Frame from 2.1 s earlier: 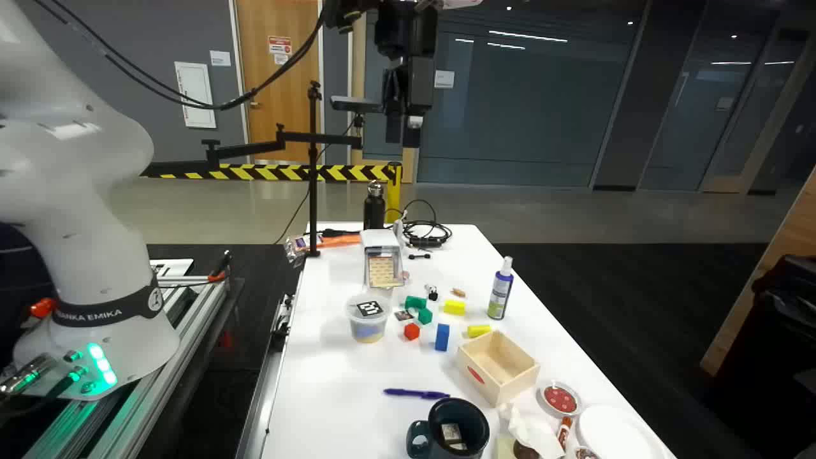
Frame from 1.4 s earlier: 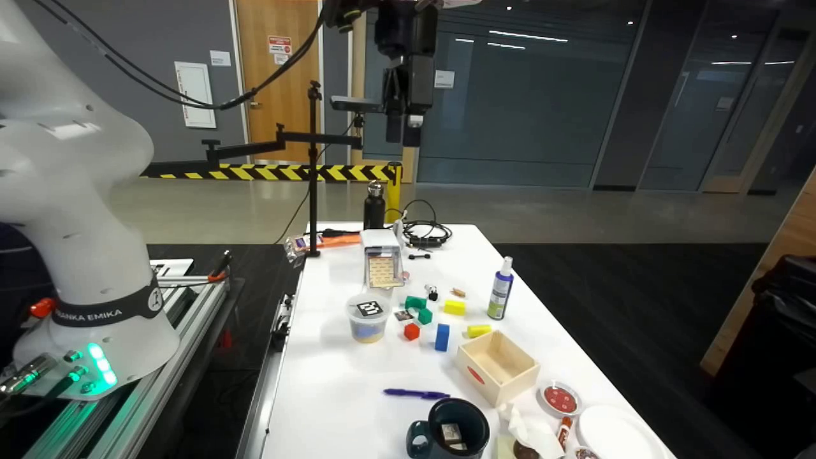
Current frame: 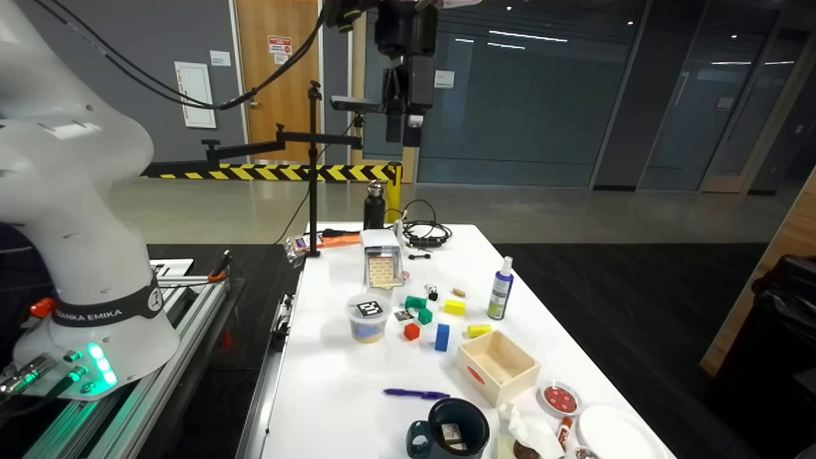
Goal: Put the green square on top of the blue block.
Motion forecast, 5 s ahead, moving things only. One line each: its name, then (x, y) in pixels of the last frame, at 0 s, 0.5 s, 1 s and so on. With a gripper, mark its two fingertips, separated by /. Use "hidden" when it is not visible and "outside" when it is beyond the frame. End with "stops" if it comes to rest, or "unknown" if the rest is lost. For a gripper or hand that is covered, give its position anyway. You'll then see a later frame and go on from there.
gripper: (412, 146)/(396, 143) (412, 146)/(396, 143) (412, 146)/(396, 143) (431, 143)/(410, 141) (485, 133)/(449, 135) (512, 131)/(468, 134) (524, 131)/(475, 135) (524, 138)/(472, 140) (527, 163)/(479, 163) (522, 210)/(478, 206) (480, 241)/(440, 234)

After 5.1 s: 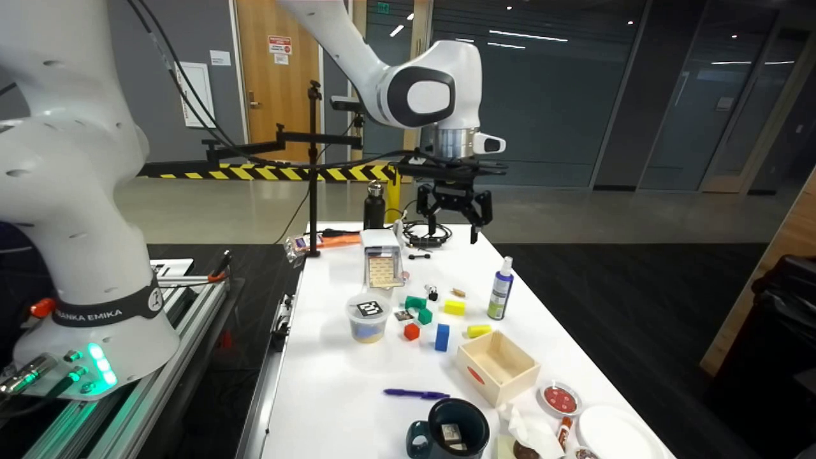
gripper: (474, 242)/(436, 235) (458, 242)/(421, 234) (457, 250)/(421, 242) (454, 263)/(419, 255) (450, 268)/(417, 259) (443, 277)/(411, 266) (440, 286)/(409, 274) (438, 298)/(408, 286) (438, 301)/(409, 288) (438, 310)/(409, 298) (437, 322)/(409, 309)

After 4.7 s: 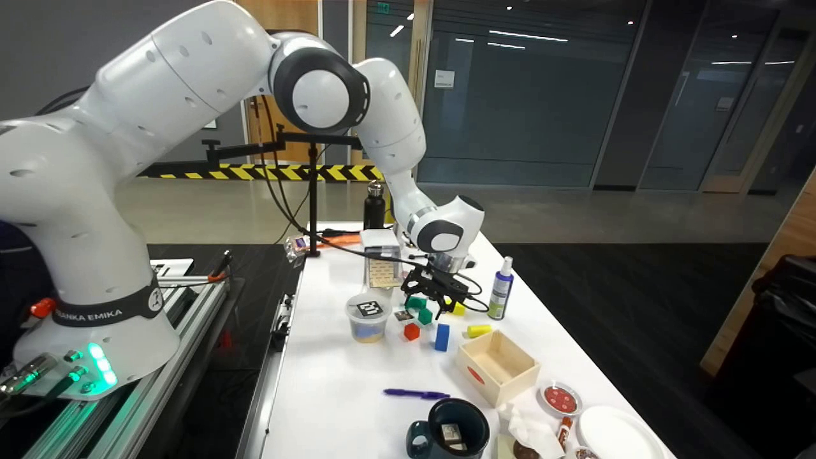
gripper: (436, 318)/(408, 305) (440, 322)/(412, 309) (442, 321)/(414, 309) (439, 319)/(412, 307) (434, 319)/(408, 306) (439, 323)/(413, 310) (441, 325)/(414, 311) (440, 326)/(417, 314) stops

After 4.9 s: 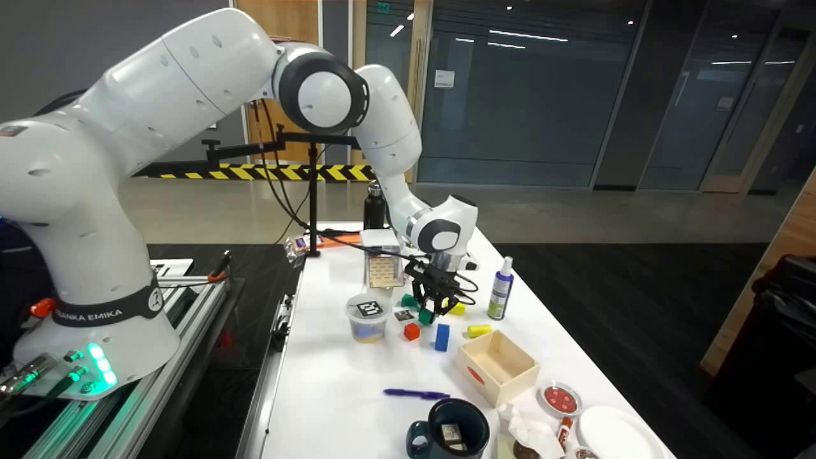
green cube: (426, 316) (432, 311) (438, 307) (444, 308) (442, 309) (438, 312) (434, 315) (437, 316) (443, 315) (444, 320) (444, 324)
gripper: (432, 322)/(423, 316) (438, 309)/(428, 304) (444, 308)/(434, 302) (451, 314)/(441, 309) (450, 314)/(440, 308) (442, 313)/(432, 307) (441, 320)/(431, 314) (445, 321)/(434, 316) (451, 320)/(441, 315) (454, 324)/(443, 319) (452, 329)/(441, 324)

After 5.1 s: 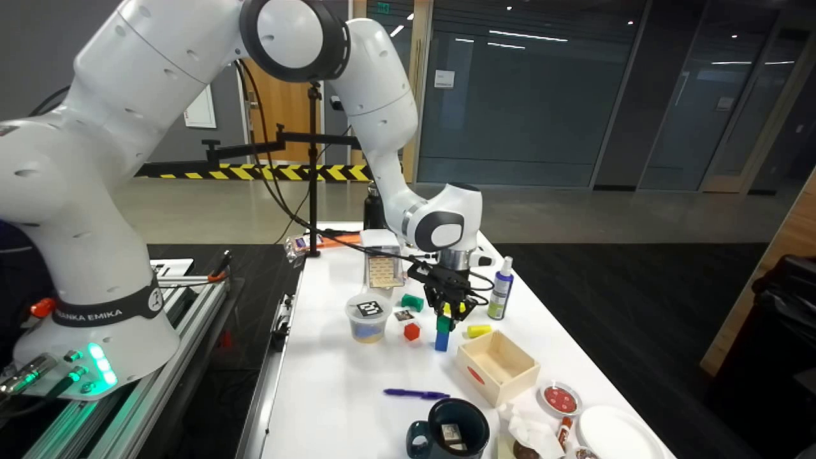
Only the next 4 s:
gripper: (452, 329)/(441, 324) (452, 328)/(441, 323) (459, 328)/(434, 317) (464, 323)/(433, 310) (473, 310)/(444, 297) (465, 313)/(441, 293) (422, 287)/(401, 262) (433, 292)/(415, 266) (423, 314)/(416, 288)

